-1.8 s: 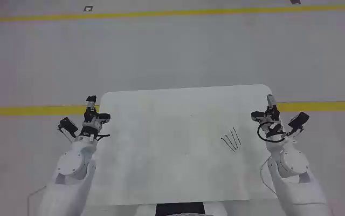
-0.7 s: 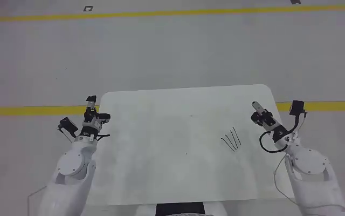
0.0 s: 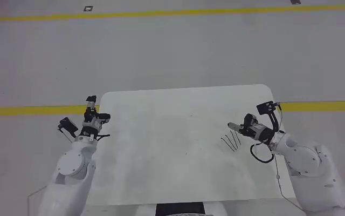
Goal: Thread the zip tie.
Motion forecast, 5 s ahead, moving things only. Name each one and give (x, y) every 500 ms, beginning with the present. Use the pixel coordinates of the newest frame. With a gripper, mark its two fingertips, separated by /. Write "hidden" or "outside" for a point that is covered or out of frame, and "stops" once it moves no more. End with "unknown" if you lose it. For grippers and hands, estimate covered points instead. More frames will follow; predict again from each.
right gripper: (229, 125)/(246, 119) (218, 135)/(236, 120) (218, 137)/(236, 121) (224, 147)/(240, 128) (227, 152)/(241, 132) (225, 152)/(240, 133) (225, 152)/(239, 134) (225, 151)/(238, 135) (229, 146)/(233, 140) (229, 144)/(232, 140) (230, 142)/(231, 141)

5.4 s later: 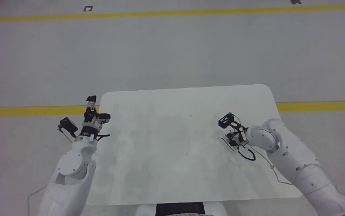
black zip tie: (230, 142) (232, 140) (229, 139) (225, 135) (220, 130) (214, 126) (213, 124) (212, 119) (210, 113) (210, 109) (210, 107)
left gripper: (92, 97)/(107, 117) (92, 97)/(107, 117) (92, 97)/(107, 117) (97, 93)/(110, 109) (108, 90)/(115, 101) (135, 89)/(126, 92) (138, 90)/(132, 94) (154, 93)/(160, 105) (170, 96)/(188, 116) (181, 99)/(202, 126) (189, 102)/(205, 132)
right gripper: (229, 141)/(230, 140) (231, 138)/(231, 137) (227, 136)/(228, 134) (224, 132)/(225, 131) (220, 128)/(221, 127) (214, 124)/(215, 122) (213, 122)/(214, 121) (212, 116)/(213, 116) (212, 110)/(212, 111) (211, 106)/(212, 108) (211, 104)/(211, 106)

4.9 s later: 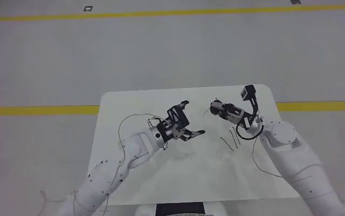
black zip tie: (210, 107) (208, 107) (203, 110) (202, 110) (202, 110) (201, 110) (200, 111) (195, 109) (192, 114) (190, 116) (192, 122)
left gripper: (188, 102)/(204, 132) (193, 104)/(207, 134) (196, 102)/(210, 132) (195, 102)/(208, 128) (199, 109)/(204, 119) (199, 111)/(201, 116) (198, 111)/(199, 115) (192, 110)/(193, 113) (187, 114)/(189, 116) (185, 116)/(187, 118) (188, 123)/(189, 124)
right gripper: (211, 104)/(211, 106) (209, 104)/(209, 106) (204, 107)/(204, 110) (203, 107)/(203, 110) (204, 107)/(204, 110) (203, 108)/(203, 111) (202, 108)/(202, 112) (205, 105)/(205, 114) (207, 110)/(209, 119) (206, 111)/(210, 118) (206, 116)/(209, 121)

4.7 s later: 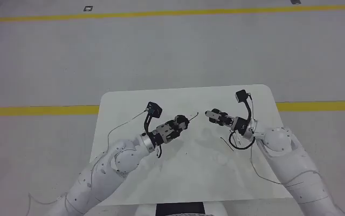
black zip tie: (191, 119) (193, 124) (192, 123) (194, 125) (194, 128) stops
left gripper: (187, 120)/(188, 122) (190, 125)/(190, 126) (189, 124)/(189, 126) (191, 127)/(191, 128) (191, 129)/(191, 131) (189, 131)/(189, 133) (189, 131)/(189, 133) (189, 131)/(189, 133) (191, 131)/(191, 133) stops
right gripper: (205, 113)/(210, 117) (206, 118)/(208, 123) (215, 117)/(206, 125) (217, 115)/(203, 126) (218, 113)/(200, 127) (211, 115)/(200, 126) (203, 122)/(202, 126) (201, 124)/(202, 127) stops

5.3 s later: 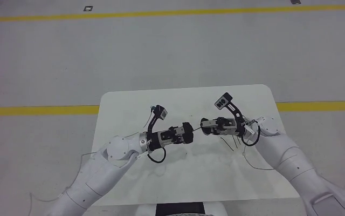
black zip tie: (194, 130) (193, 132) (192, 132) (192, 132) (192, 133) (191, 133) (191, 133) (191, 133) (191, 133) (189, 132) (188, 133)
right gripper: (201, 125)/(201, 127) (199, 127)/(199, 129) (198, 128)/(198, 130) (197, 129)/(198, 131) (197, 129)/(197, 131) (197, 130)/(197, 132) (197, 130)/(197, 132) (197, 130)/(197, 132) (196, 129)/(196, 132) (200, 125)/(196, 131) (214, 113)/(201, 127)

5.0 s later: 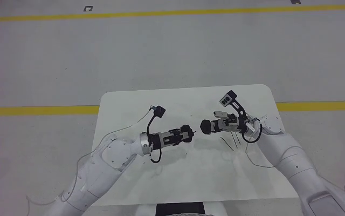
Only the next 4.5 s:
black zip tie: (188, 133) (187, 136) (186, 138) (186, 138) (187, 138) (190, 139) (196, 139) stops
left gripper: (192, 132)/(192, 134) (191, 135)/(191, 136) (190, 136)/(190, 138) (190, 136)/(190, 138) (191, 136)/(191, 138) (195, 138)/(195, 139) (200, 138)/(200, 139) stops
right gripper: (214, 113)/(201, 127) (214, 113)/(201, 127) (214, 115)/(204, 128) (214, 123)/(213, 131) (216, 132)/(225, 136) (223, 132)/(236, 133) (224, 139)/(238, 134) (227, 145)/(240, 135) (223, 145)/(237, 134) (221, 144)/(235, 133)

